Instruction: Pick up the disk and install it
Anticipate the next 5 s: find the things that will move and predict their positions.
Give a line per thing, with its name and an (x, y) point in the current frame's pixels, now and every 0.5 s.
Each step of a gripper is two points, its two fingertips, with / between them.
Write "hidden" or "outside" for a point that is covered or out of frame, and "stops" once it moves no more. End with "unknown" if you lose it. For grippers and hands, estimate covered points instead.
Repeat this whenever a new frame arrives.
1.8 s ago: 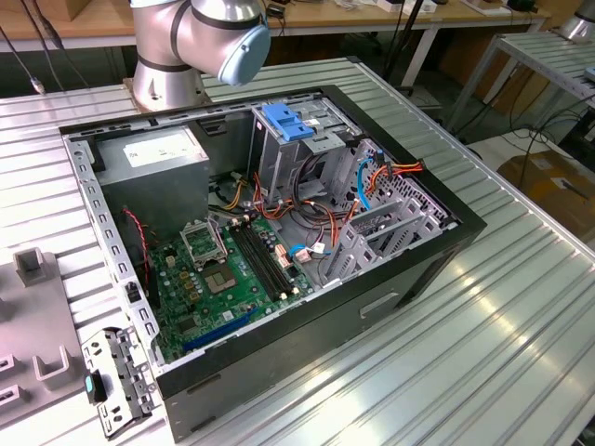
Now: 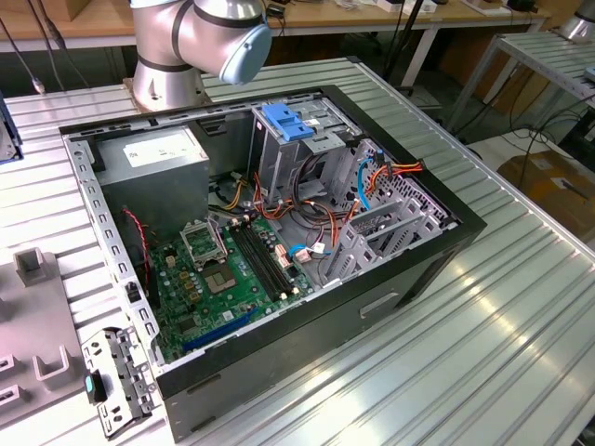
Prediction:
hard disk in blue caddy: (2, 125) (4, 113) (6, 101) (8, 90) (13, 85) (20, 81) (28, 79) (36, 78) (45, 78) (53, 77) (63, 77)
gripper: outside outside outside outside outside outside outside outside outside outside/(1, 55) (14, 36)/(19, 53)

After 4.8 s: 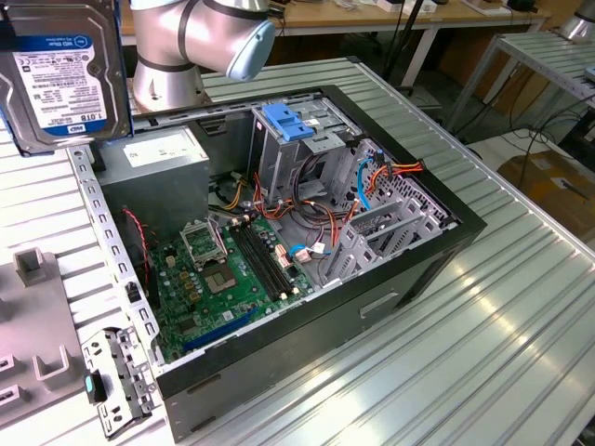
hard disk in blue caddy: (59, 77) (70, 78) (81, 79) (92, 79) (103, 80) (115, 81) (127, 81) (139, 82) (163, 80) (188, 79) (198, 79)
gripper: (7, 37)/(12, 54) (26, 35)/(32, 52) (42, 36)/(48, 52) (49, 40)/(56, 57) (54, 44)/(61, 61) (58, 46)/(65, 64) (70, 48)/(77, 66) (102, 47)/(110, 63) (129, 45)/(138, 61) (154, 44)/(164, 60) (166, 44)/(176, 59)

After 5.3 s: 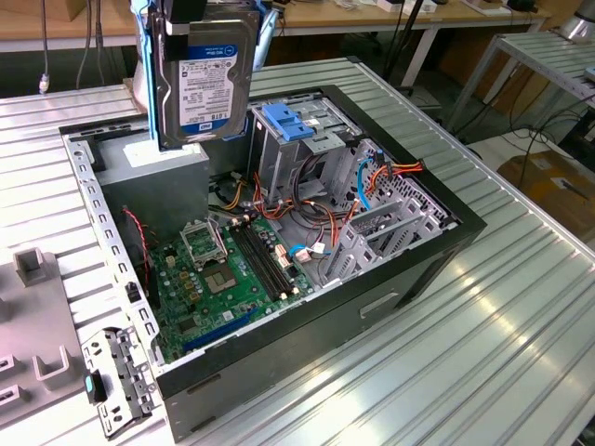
hard disk in blue caddy: (202, 79) (202, 79) (204, 80) (205, 82) (208, 84) (211, 88) (215, 92) (218, 97) (221, 100) stops
gripper: (166, 44)/(176, 59) (167, 44)/(177, 60) (168, 45)/(178, 61) (170, 48)/(180, 63) (172, 51)/(183, 67) (175, 55)/(186, 71) (178, 59)/(189, 75) (182, 64)/(194, 81) stops

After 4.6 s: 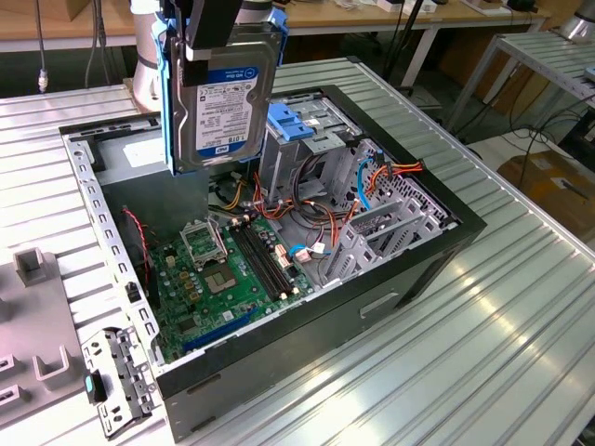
hard disk in blue caddy: (221, 100) (224, 103) (226, 106) (229, 109) (233, 115) (240, 122) (246, 129) (252, 136) (264, 137) (280, 136) (281, 135)
gripper: (184, 67)/(196, 84) (184, 67)/(196, 84) (186, 70)/(198, 87) (191, 75)/(203, 93) (195, 81)/(207, 99) (199, 86)/(212, 105) (207, 95)/(220, 115) (217, 105)/(231, 126) (228, 107)/(243, 127) (247, 104)/(262, 123) (250, 103)/(265, 123)

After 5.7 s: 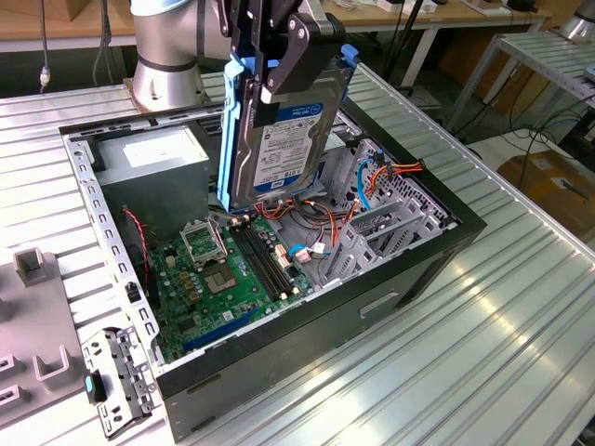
hard disk in blue caddy: (284, 135) (292, 133) (301, 132) (310, 131) (320, 131) (328, 132) (337, 139) (339, 142) (341, 144) (343, 146) (345, 148)
gripper: (250, 103)/(265, 123) (254, 102)/(269, 122) (268, 100)/(283, 119) (285, 97)/(301, 115) (297, 97)/(313, 115) (304, 102)/(320, 120) (311, 108)/(328, 126) (314, 110)/(331, 129) (314, 110)/(331, 129) (314, 110)/(331, 129) (318, 114)/(335, 133)

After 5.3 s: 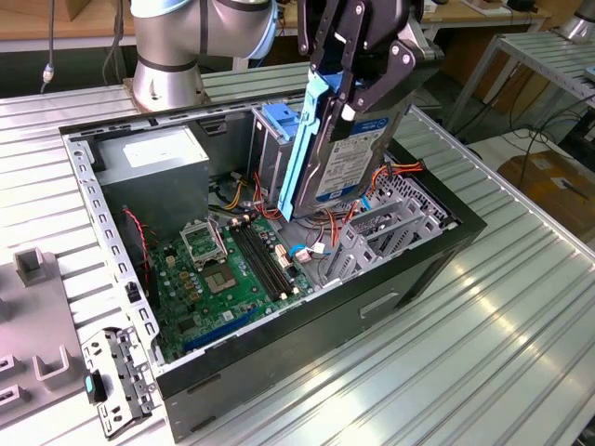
hard disk in blue caddy: (346, 150) (360, 151) (374, 152) (385, 152) (395, 152) (406, 152) (409, 158) (409, 164) (407, 167) stops
gripper: (324, 119)/(342, 139) (340, 119)/(358, 138) (356, 120)/(373, 138) (373, 120)/(391, 137) (384, 122)/(401, 138) (394, 124)/(411, 141) (398, 134)/(415, 151) (396, 140)/(413, 157) stops

